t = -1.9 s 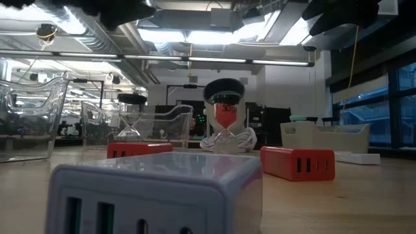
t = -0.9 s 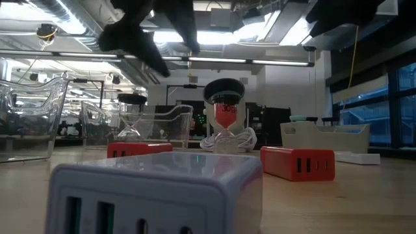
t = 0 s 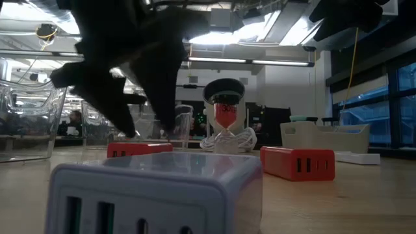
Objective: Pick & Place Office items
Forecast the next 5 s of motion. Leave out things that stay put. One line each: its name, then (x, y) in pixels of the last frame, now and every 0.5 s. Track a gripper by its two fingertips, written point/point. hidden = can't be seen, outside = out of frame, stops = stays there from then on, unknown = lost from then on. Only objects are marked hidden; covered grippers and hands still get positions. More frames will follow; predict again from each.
red USB charger: (140, 153) (144, 153) (135, 153) (153, 137) (147, 44) (126, 89) (127, 107) (128, 125) (131, 140) (131, 142) (133, 143)
robot's left gripper: (132, 134)/(167, 128) (136, 142)/(170, 140) (123, 153)/(154, 154) (148, 131)/(170, 129) (141, 47)/(155, 46) (122, 91)/(134, 96) (126, 127)/(138, 130) (123, 132)/(137, 134) (123, 141)/(136, 143) (126, 136)/(139, 140) (129, 129)/(143, 133)

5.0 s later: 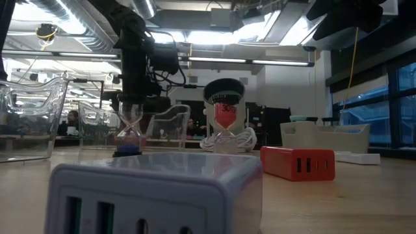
robot's left gripper: (129, 129)/(143, 133) (138, 110)/(152, 111) (175, 42)/(184, 25) outside outside (2, 95)/outside outside outside outside (54, 90)/(7, 76) (136, 30)/(141, 31)
robot's right gripper: (304, 18)/(311, 37) (306, 19)/(312, 38) (309, 16)/(315, 38) (308, 16)/(315, 38) (307, 15)/(316, 39) (307, 15)/(316, 39) (309, 15)/(319, 41) (326, 15)/(331, 45) stops

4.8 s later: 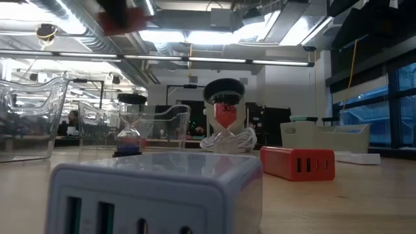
red USB charger: (122, 21) (126, 60) (130, 99) (135, 120) (141, 129) (146, 139) stops
robot's left gripper: (129, 28)/(126, 26) (123, 75)/(132, 78) (126, 115)/(139, 116) (124, 126)/(137, 127) (126, 133)/(141, 134) (130, 114)/(144, 115) (136, 79)/(147, 77) (132, 47)/(140, 39) (126, 33)/(131, 22) stops
robot's right gripper: (326, 16)/(330, 45) (326, 15)/(331, 45) (327, 15)/(330, 44) (324, 16)/(326, 43) (324, 15)/(327, 43) (324, 15)/(327, 43) (351, 18)/(346, 52) (341, 49)/(349, 80) (283, 80)/(319, 118) (255, 108)/(290, 138) (259, 123)/(286, 138)

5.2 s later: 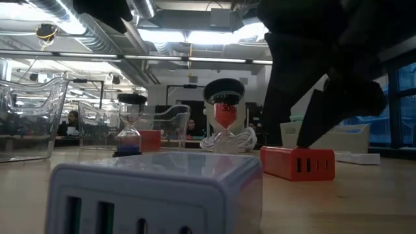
red USB charger: (297, 163) (298, 163) (299, 163) (300, 162) (302, 163) (291, 128) (254, 55) (222, 4) (220, 9) (218, 8) (218, 6)
robot's left gripper: (125, 32)/(130, 21) (127, 31)/(131, 22) (127, 31)/(131, 22) (127, 31)/(131, 22) (127, 31)/(131, 22) (128, 31)/(133, 21) (160, 10)/outside (186, 7)/outside (202, 15)/outside (195, 12)/outside (203, 14)/outside
robot's right gripper: (260, 125)/(296, 145) (265, 160)/(297, 166) (276, 172)/(284, 160) (280, 174)/(282, 160) (281, 174)/(288, 166) (285, 164)/(291, 161) (216, 28)/(225, 31) (202, 6)/(211, 5) (203, 14)/(211, 10) (202, 12)/(211, 8) (198, 7)/(208, 6)

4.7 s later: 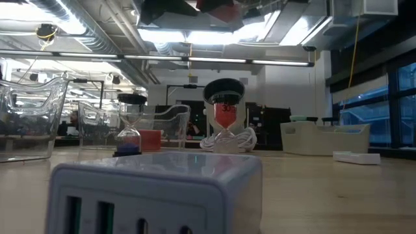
red USB charger: (218, 7) (218, 6) (218, 4) (217, 4) (213, 14) (171, 74) (125, 114) (113, 126) (114, 129) (113, 135) (112, 138)
robot's left gripper: (197, 15)/outside (203, 13)/outside (205, 6)/outside (204, 6)/outside (206, 9)/outside (159, 74)/(166, 72) (115, 112)/(122, 114) (107, 121)/(114, 122) (111, 121)/(118, 122) (109, 122)/(119, 123) (125, 93)/(134, 93)
robot's right gripper: (200, 10)/(210, 7) (198, 7)/(207, 5) (199, 6)/(209, 3) (191, 0)/(205, 4) outside outside/(298, 8) outside/(301, 7) outside/(298, 7) outside/(298, 7) outside/(298, 7) outside/(324, 1)

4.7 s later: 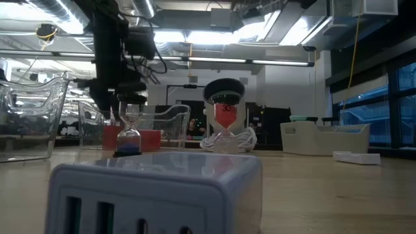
robot's left gripper: (109, 118)/(119, 120) (134, 79)/(142, 76) (149, 37)/(153, 24) (141, 14)/outside (160, 40)/(164, 28) (157, 46)/(153, 26) (142, 67)/(131, 63) (135, 92)/(124, 91) (139, 103)/(131, 101) (137, 109)/(130, 106) (140, 108)/(135, 105)
robot's right gripper: outside/(301, 7) outside outside/(354, 25) outside/(367, 24) outside/(364, 23) outside/(350, 29) (360, 9)/(330, 43) (367, 8)/(334, 44) stops

